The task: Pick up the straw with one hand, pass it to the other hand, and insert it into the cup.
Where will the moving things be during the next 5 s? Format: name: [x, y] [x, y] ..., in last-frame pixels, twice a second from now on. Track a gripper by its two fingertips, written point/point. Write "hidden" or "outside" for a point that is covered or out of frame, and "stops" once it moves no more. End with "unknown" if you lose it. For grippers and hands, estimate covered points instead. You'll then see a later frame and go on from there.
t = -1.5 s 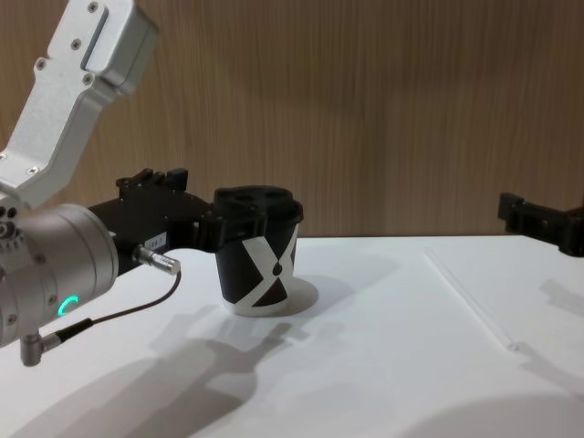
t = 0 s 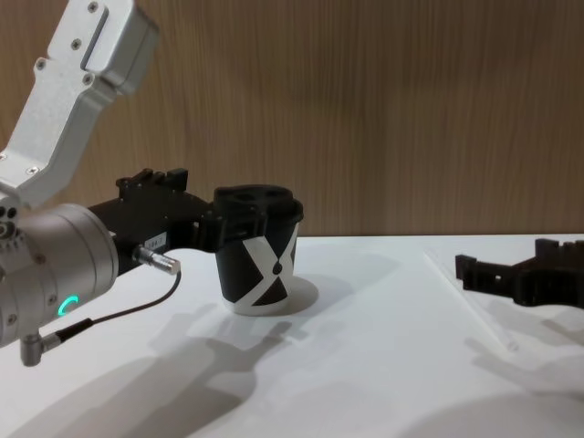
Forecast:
white straw: [468, 298] [468, 298] [468, 298] [468, 298] [468, 298] [468, 298] [465, 297] [451, 293] [446, 239] [432, 137] [400, 41]
right gripper: [462, 267]/[542, 249] [461, 281]/[538, 262] [459, 295]/[535, 276] [458, 308]/[531, 289] [459, 316]/[530, 298] [468, 318]/[521, 304] [484, 318]/[509, 311] [491, 321]/[502, 316] [491, 272]/[499, 269] [478, 180]/[486, 177] [444, 78]/[452, 73]

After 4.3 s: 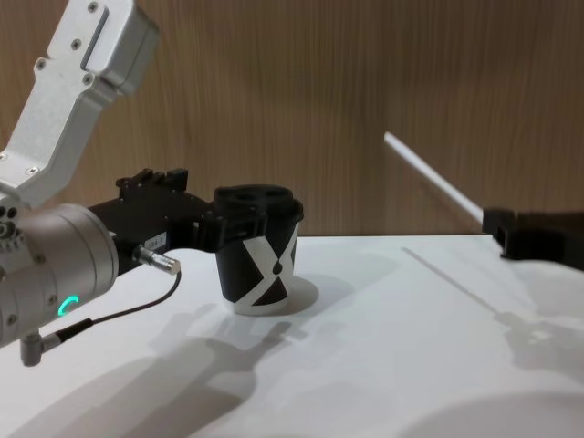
white straw: [443, 183] [417, 68] [374, 0] [374, 0] [373, 0] [374, 1] [374, 6] stops
left gripper: [260, 220]/[181, 179] [260, 220]/[181, 179] [276, 199]/[194, 169] [287, 128]/[210, 125] [297, 57]/[226, 82] [306, 0]/[245, 44] [318, 0]/[276, 41] [337, 0]/[309, 45] [353, 0]/[334, 42] [365, 0]/[353, 37] [371, 0]/[366, 25]
right gripper: [487, 222]/[495, 219] [464, 118]/[472, 113] [414, 19]/[423, 14] [412, 31]/[421, 25] [410, 42]/[419, 36] [409, 53]/[418, 47] [411, 60]/[419, 54] stops

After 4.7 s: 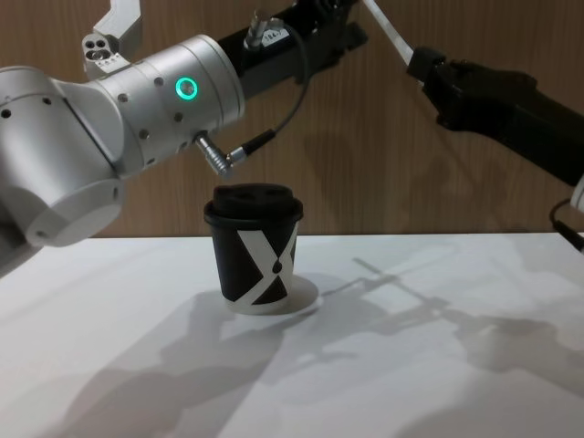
white straw: [374, 8] [375, 9] [376, 9] [364, 16] [350, 25] [335, 34] [283, 33] [231, 32] [233, 58] [240, 75] [249, 84]
left gripper: [370, 0]/[360, 35] [372, 0]/[370, 19] [374, 0]/[380, 3] [363, 0]/[367, 0] [349, 0]/[348, 0] [336, 0]/[329, 0] [288, 3]/[280, 4] [241, 5]/[231, 8] [243, 31]/[232, 33] [251, 51]/[240, 51] [259, 61]/[248, 61]
right gripper: [412, 64]/[420, 58] [412, 64]/[420, 58] [412, 64]/[420, 58] [402, 63]/[427, 57] [390, 63]/[436, 56] [379, 62]/[444, 55] stops

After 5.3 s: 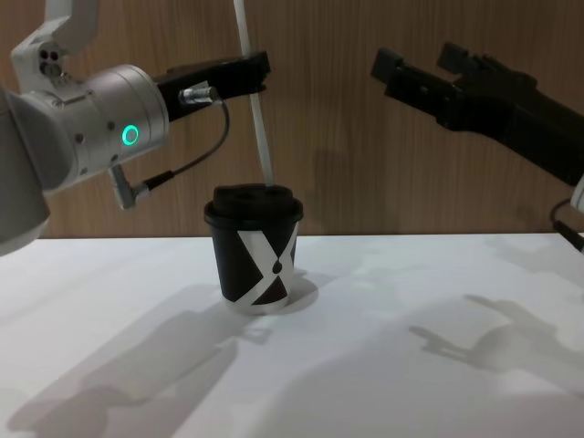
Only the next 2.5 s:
white straw: [254, 88] [256, 99] [262, 102] [273, 135] [285, 179] [285, 179]
left gripper: [264, 65]/[253, 65] [266, 78]/[255, 78] [273, 91]/[262, 90] [288, 109]/[264, 110] [305, 120]/[255, 122] [302, 107]/[227, 114]

